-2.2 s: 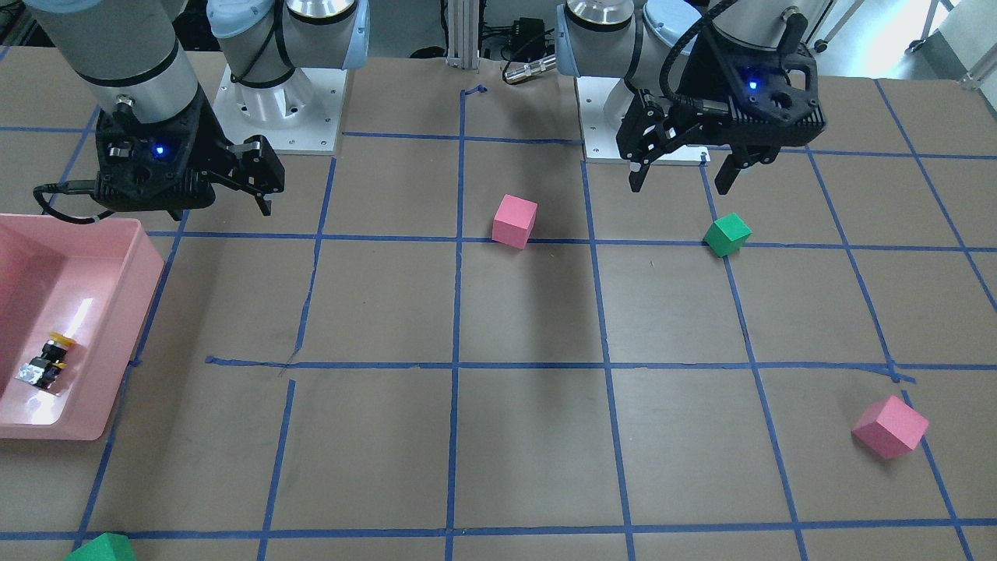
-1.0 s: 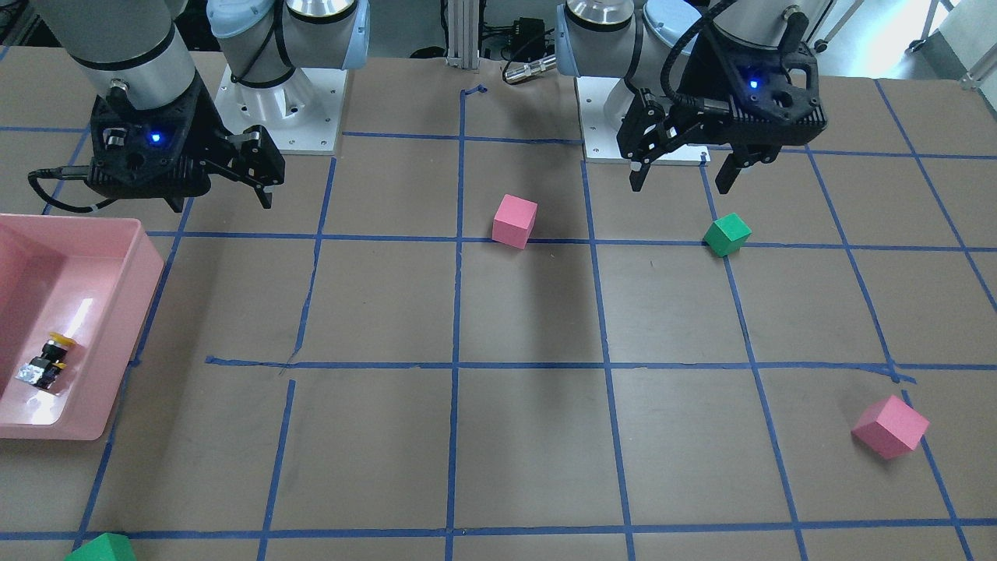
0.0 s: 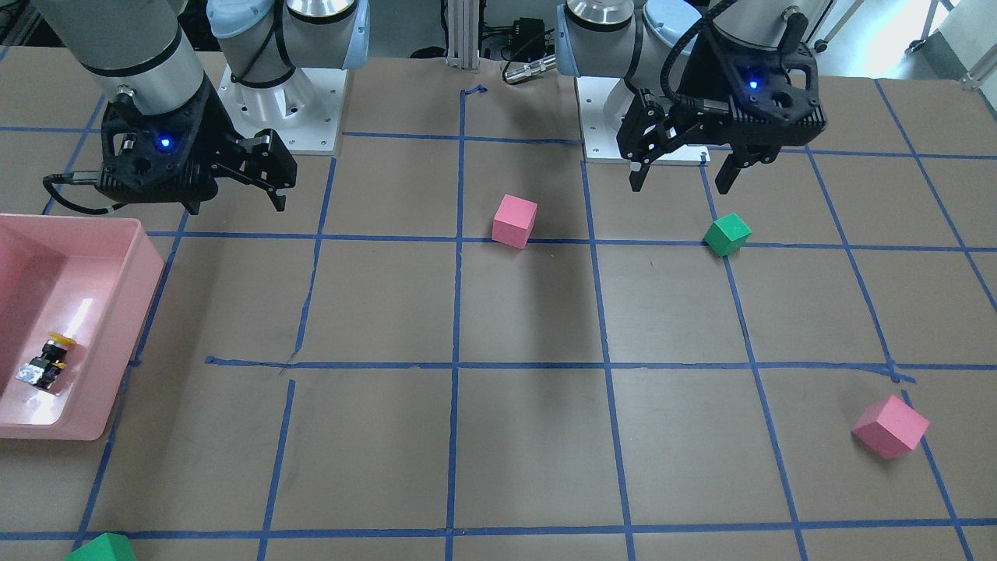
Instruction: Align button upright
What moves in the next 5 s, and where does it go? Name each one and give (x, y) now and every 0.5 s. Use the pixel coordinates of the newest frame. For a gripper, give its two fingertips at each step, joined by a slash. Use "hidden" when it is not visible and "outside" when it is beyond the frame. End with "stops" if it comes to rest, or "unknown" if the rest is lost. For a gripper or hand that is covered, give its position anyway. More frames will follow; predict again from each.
robot's left gripper: (715, 189)/(637, 188) (715, 190)/(636, 188) (716, 192)/(637, 186) (714, 183)/(636, 177) (709, 173)/(632, 167) stops
robot's right gripper: (281, 208)/(204, 211) (279, 206)/(202, 209) (278, 205)/(201, 207) (217, 234)/(140, 227) (76, 319)/(3, 295) (54, 342)/outside (53, 349)/outside (58, 357)/(2, 334) (68, 363)/(12, 343) (76, 366)/(24, 346) (71, 361)/(45, 351)

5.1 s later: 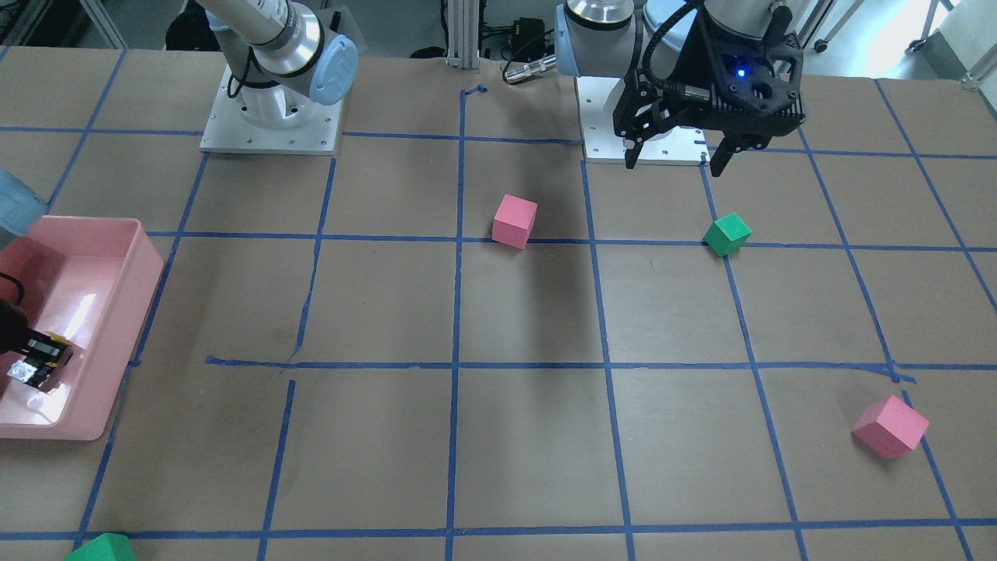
yellow-capped push button: (37, 360) (24, 357) (10, 354) (11, 355) (47, 365) hidden hidden hidden hidden (472, 419) (472, 419)
robot's left gripper: (709, 172)/(632, 166) (709, 172)/(632, 166) (709, 172)/(632, 166) (709, 172)/(632, 166) (709, 172)/(632, 166) (709, 172)/(632, 166) (711, 176)/(633, 170) (714, 187)/(635, 181) (726, 200)/(645, 195) (719, 234)/(640, 230) (687, 266)/(612, 264)
robot's right gripper: (70, 360)/(47, 351) (50, 352)/(30, 344) (24, 345)/(3, 337) (36, 342)/(11, 337) (187, 355)/(159, 355) (356, 383)/(332, 385) (431, 401)/(409, 404) (463, 404)/(443, 407) (474, 408)/(453, 412) (484, 405)/(461, 410) (499, 395)/(443, 410)

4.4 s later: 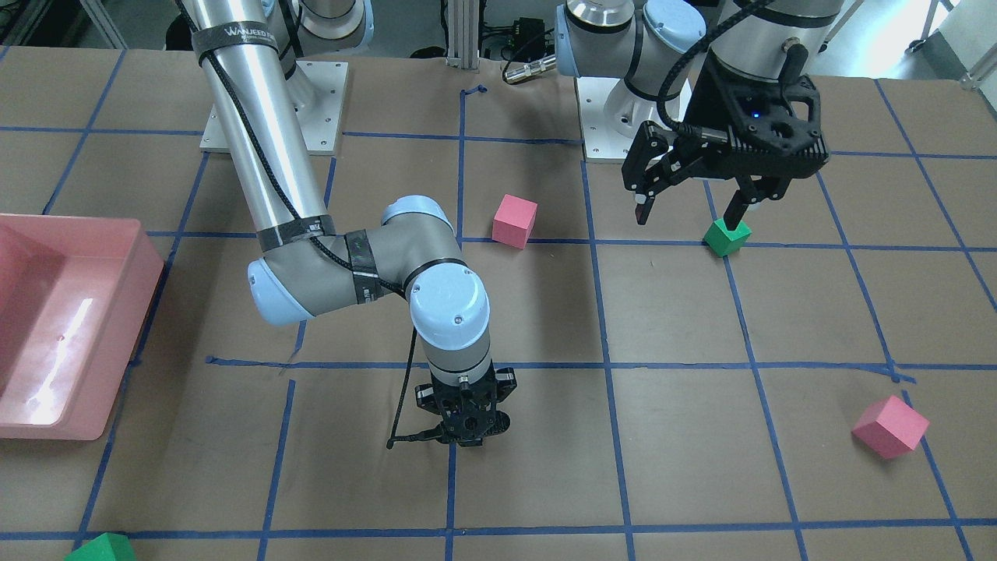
robot's left gripper: (725, 225)/(644, 221) (695, 260)/(619, 259) (653, 286)/(584, 285) (623, 296)/(564, 293) (596, 311)/(537, 305) (555, 341)/(497, 335) (510, 374)/(453, 368) (497, 392)/(442, 386) (493, 400)/(441, 395) (484, 401)/(453, 398) (479, 402)/(454, 400)
robot's right gripper: (481, 406)/(461, 410) (502, 397)/(446, 411) (457, 390)/(397, 409) (353, 340)/(282, 357) (314, 247)/(235, 255) (288, 245)/(207, 250) (258, 240)/(175, 241) (255, 235)/(172, 236) (255, 232)/(171, 234) (259, 227)/(177, 228) (260, 224)/(178, 225)

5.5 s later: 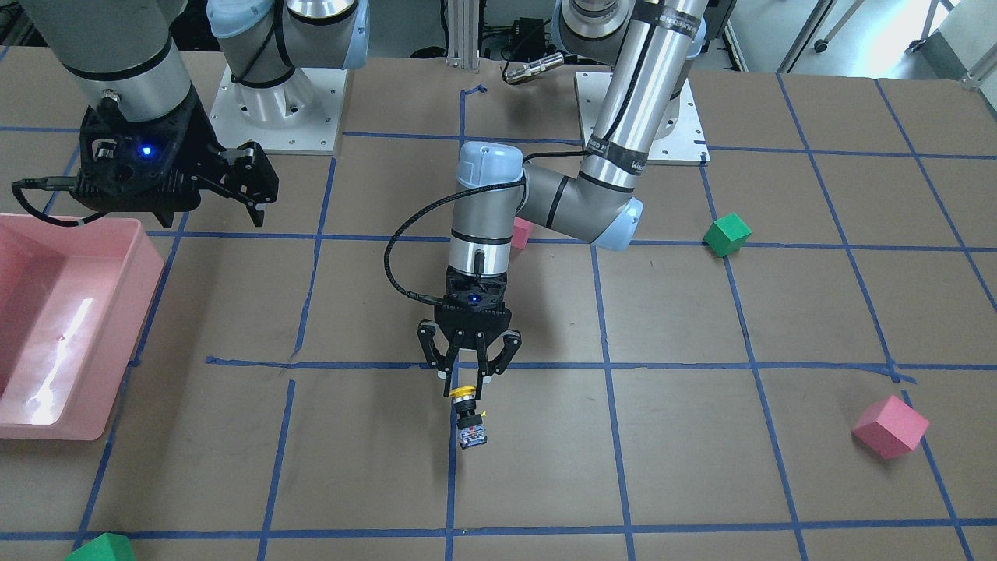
yellow-capped push button: (467, 418) (461, 390) (455, 362) (450, 348) (446, 346) (452, 351) (456, 355) stops
robot's left gripper: (478, 399)/(451, 396) (472, 377)/(445, 378) (459, 337)/(441, 351) (456, 336)/(444, 354) (448, 331)/(436, 348) (451, 335)/(439, 351) (461, 338)/(447, 358) (471, 328)/(444, 366) (505, 333)/(465, 366) (590, 284)/(524, 290) (664, 186)/(587, 176)

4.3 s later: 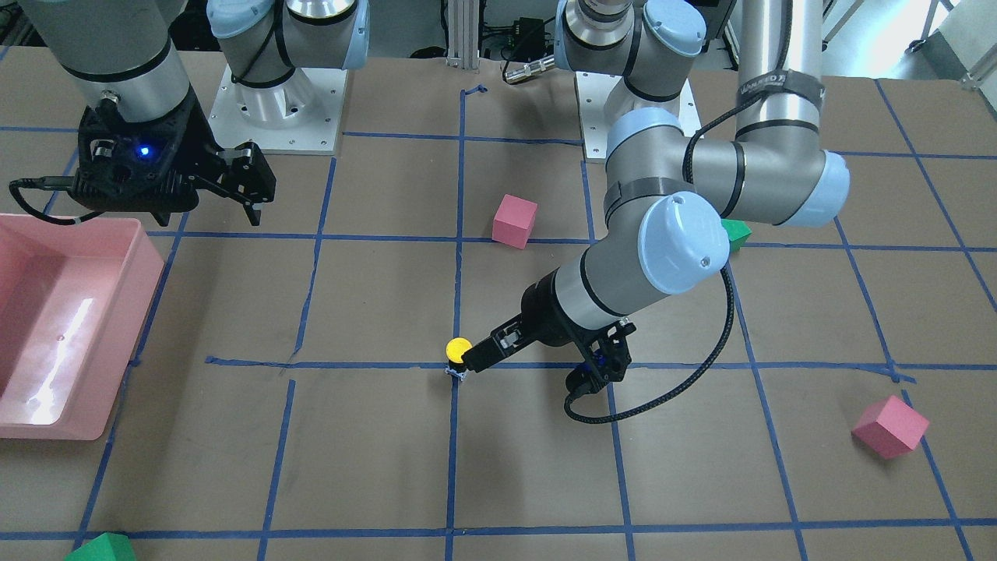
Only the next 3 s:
robot's left gripper: (546, 318)/(492, 339) (636, 237)/(562, 231) (671, 157)/(595, 149) (687, 180)/(606, 173) (692, 186)/(609, 180) (684, 169)/(603, 163) (673, 166)/(594, 161)

